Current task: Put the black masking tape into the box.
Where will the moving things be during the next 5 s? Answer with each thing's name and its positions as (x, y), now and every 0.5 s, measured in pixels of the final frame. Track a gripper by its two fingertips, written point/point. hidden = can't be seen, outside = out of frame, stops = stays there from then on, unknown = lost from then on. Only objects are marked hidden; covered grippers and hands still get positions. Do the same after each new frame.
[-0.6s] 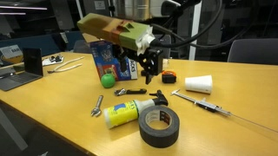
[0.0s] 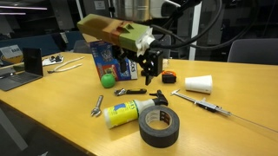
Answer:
black tape roll: (159, 126) (159, 126) (159, 126) (159, 126) (159, 126) (159, 126) (159, 126) (161, 124) (161, 96) (158, 60) (141, 27)
gripper: (148, 83)/(125, 73) (149, 108)/(124, 96) (165, 136)/(136, 124) (192, 134)/(160, 125) (199, 141)/(167, 129) (197, 137)/(168, 123) (186, 143)/(167, 131) (179, 140)/(170, 134) (183, 119)/(174, 115) (178, 64)/(169, 64) (158, 25)/(151, 27)

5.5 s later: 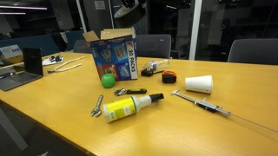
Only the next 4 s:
black tape roll: (130, 14) (122, 19) (114, 24) (109, 33) hidden hidden hidden hidden hidden
gripper: (145, 14)/(139, 16) (137, 19)/(133, 19) (125, 29)/(121, 28) (118, 37)/(111, 35) (120, 37)/(110, 34) (131, 23)/(119, 24) (140, 9)/(125, 15) (119, 31)/(106, 32) (117, 74)/(105, 67)

